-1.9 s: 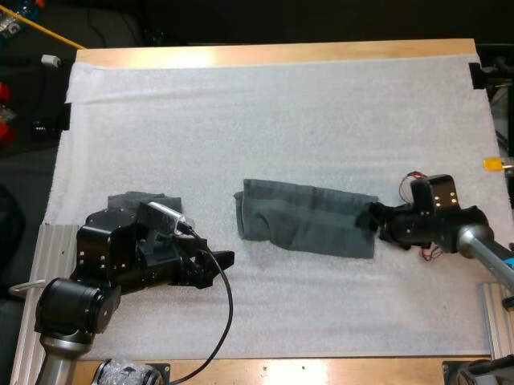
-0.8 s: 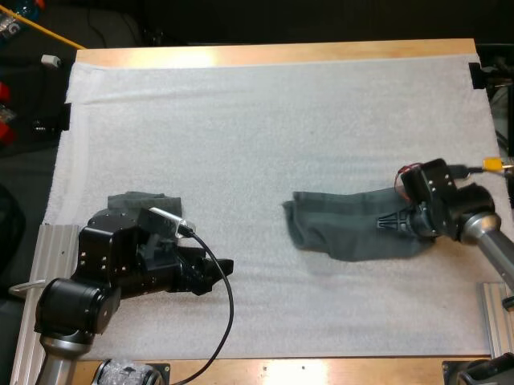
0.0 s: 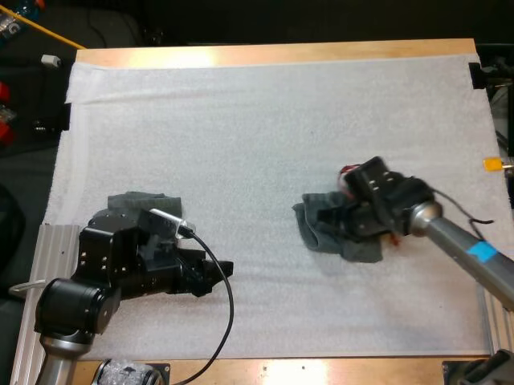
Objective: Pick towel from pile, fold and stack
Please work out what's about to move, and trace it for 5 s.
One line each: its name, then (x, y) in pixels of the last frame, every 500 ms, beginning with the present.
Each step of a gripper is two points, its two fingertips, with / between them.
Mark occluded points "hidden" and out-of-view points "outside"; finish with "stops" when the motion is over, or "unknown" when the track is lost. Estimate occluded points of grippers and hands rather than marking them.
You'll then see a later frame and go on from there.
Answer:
robot's left gripper: (208, 257)/(232, 261) (208, 257)/(232, 262) (208, 257)/(232, 262) (208, 257)/(232, 262) (208, 257)/(232, 262) (208, 257)/(232, 262) (209, 254)/(236, 259) (260, 232)/(287, 234) (285, 229)/(310, 221) (289, 239)/(313, 224) (300, 243)/(324, 227)
robot's right gripper: (340, 224)/(340, 224) (315, 221)/(322, 220) (286, 230)/(311, 227) (279, 244)/(305, 242) (317, 235)/(347, 226) (376, 260)/(409, 247) (407, 280)/(440, 265) (398, 282)/(429, 266) stops

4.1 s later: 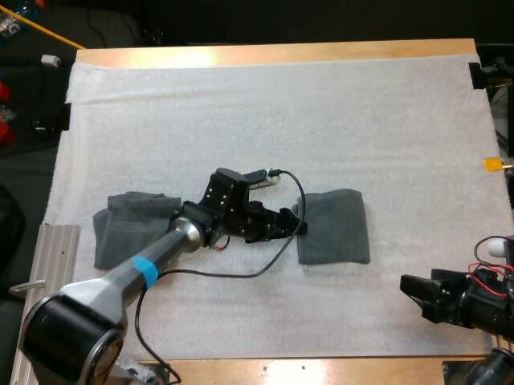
dark grey towel: (332, 227) (332, 227) (333, 227) (337, 225) (341, 225) (304, 213) (193, 208) (151, 213) (145, 218) (145, 223) (145, 223)
robot's left gripper: (289, 232)/(314, 221) (290, 238)/(314, 223) (309, 243)/(334, 227) (329, 238)/(351, 224) (340, 233)/(341, 232) (308, 214)/(309, 214) (203, 207)/(205, 207) (143, 211)/(145, 211) (124, 216)/(133, 215) (96, 217)/(133, 212) (121, 183)/(154, 175)

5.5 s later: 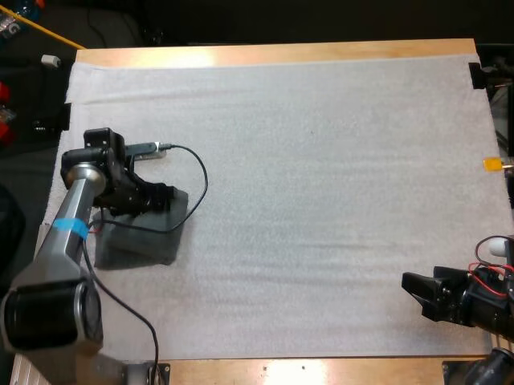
robot's left gripper: (142, 203)/(171, 194) (140, 202)/(170, 193) (115, 194)/(150, 186) (126, 231)/(159, 223) (136, 251)/(167, 244) (113, 201)/(148, 193) (116, 200)/(151, 192) (140, 206)/(174, 202) (133, 207)/(169, 204) (126, 214)/(163, 212) (107, 237)/(148, 239)
robot's right gripper: (400, 280)/(431, 263) (400, 280)/(431, 263) (400, 280)/(430, 263) (387, 282)/(413, 261) (386, 281)/(413, 261) (386, 281)/(413, 261) (392, 267)/(423, 248) (362, 211)/(396, 196) (434, 172)/(470, 169) (489, 194)/outside (503, 232)/outside

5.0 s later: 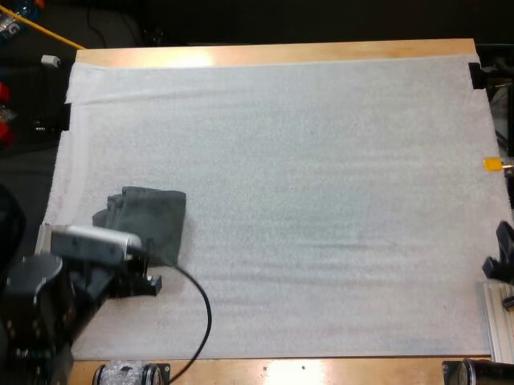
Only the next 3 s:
robot's left gripper: (107, 237)/(148, 239) (98, 294)/(142, 302) (110, 326)/(152, 333) (108, 311)/(151, 319) (113, 280)/(154, 288) (121, 278)/(160, 285) (121, 278)/(160, 284)
robot's right gripper: (503, 232)/outside (507, 283)/outside (502, 319)/outside (506, 302)/outside (498, 276)/outside (478, 273)/outside (475, 274)/outside

